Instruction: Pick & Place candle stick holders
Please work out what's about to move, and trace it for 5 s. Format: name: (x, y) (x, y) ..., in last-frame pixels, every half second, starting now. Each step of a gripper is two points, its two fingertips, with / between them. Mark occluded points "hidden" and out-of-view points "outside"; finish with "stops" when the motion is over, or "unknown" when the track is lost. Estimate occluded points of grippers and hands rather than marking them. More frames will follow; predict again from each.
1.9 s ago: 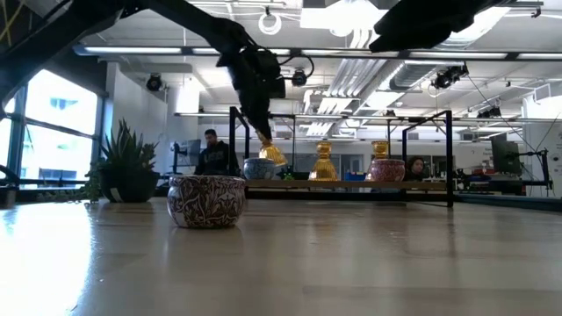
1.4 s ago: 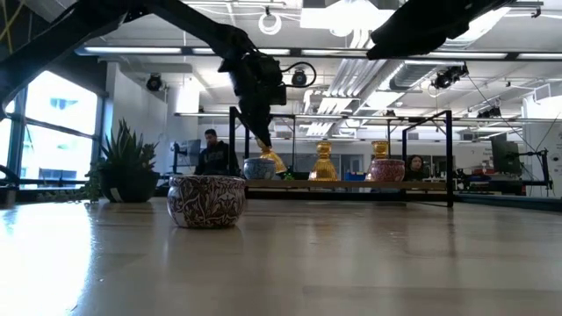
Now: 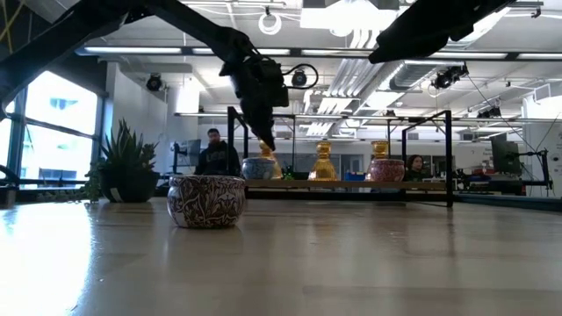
robot's left gripper: (273, 149)/(272, 146) (270, 151)/(270, 149) (274, 150)/(273, 149) (275, 150)/(274, 149) (277, 149)/(277, 149) (276, 149)/(276, 150) (280, 148)/(281, 148) (286, 130)/(289, 135) (301, 71)/(300, 61) (265, 51)/(260, 12) (235, 52)/(237, 26)
robot's right gripper: (378, 41)/(370, 59) (379, 45)/(371, 62) (380, 46)/(371, 62) (383, 47)/(373, 65) (384, 47)/(373, 65) (386, 49)/(374, 67) (386, 49)/(374, 67) (386, 49)/(374, 67) (389, 56)/(377, 72) (394, 57)/(382, 75) (444, 28)/(410, 54)

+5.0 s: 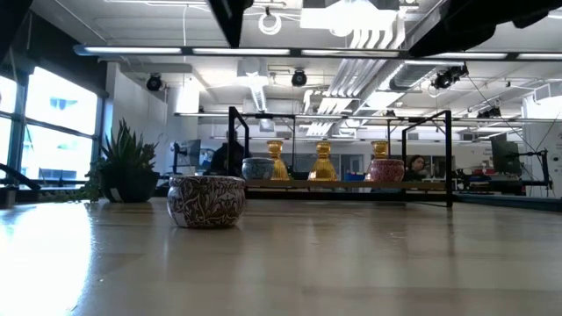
brown and white patterned pot: (206, 202) (206, 202) (206, 202) (206, 202) (207, 202) (208, 203) (225, 203) (233, 203) (249, 147) (304, 23) (316, 72)
robot's left gripper: (235, 52)/(237, 26) (181, 132)/(180, 134) (215, 145)/(217, 142) (238, 152)/(257, 148) (203, 158)/(231, 158) (185, 192)/(209, 194) (209, 199)/(230, 201) (214, 227)/(230, 237) (236, 172)/(251, 167) (294, 53)/(310, 33) (309, 86)/(324, 76)
robot's right gripper: (444, 28)/(410, 54) outside/(448, 33) outside outside outside outside outside outside outside outside outside

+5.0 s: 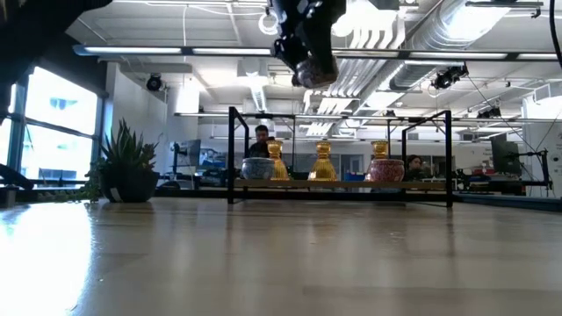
brown and white patterned pot: (316, 72) (318, 111) (321, 147) (319, 159) (320, 165) (319, 168) stops
robot's left gripper: (309, 86)/(324, 76) (313, 120)/(327, 112) (314, 152)/(328, 147) (314, 165)/(329, 161) (313, 170)/(327, 167) (309, 170)/(324, 168) (310, 172)/(328, 169) (310, 169)/(328, 166) (312, 143)/(328, 132) (287, 73)/(290, 70) outside

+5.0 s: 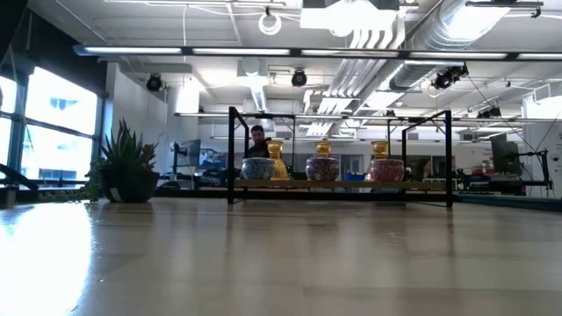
robot's left gripper: outside outside outside outside (118, 33)/(118, 33) (103, 49)/(103, 49) (94, 51)/(94, 51) (99, 48)/(99, 48) (113, 54)/(113, 54) (140, 70)/(140, 70) (145, 113)/(145, 113)
robot's right gripper: outside outside outside outside outside outside outside (541, 21)/(541, 21) (490, 43)/(490, 43) (467, 64)/(467, 64) (457, 70)/(457, 70)

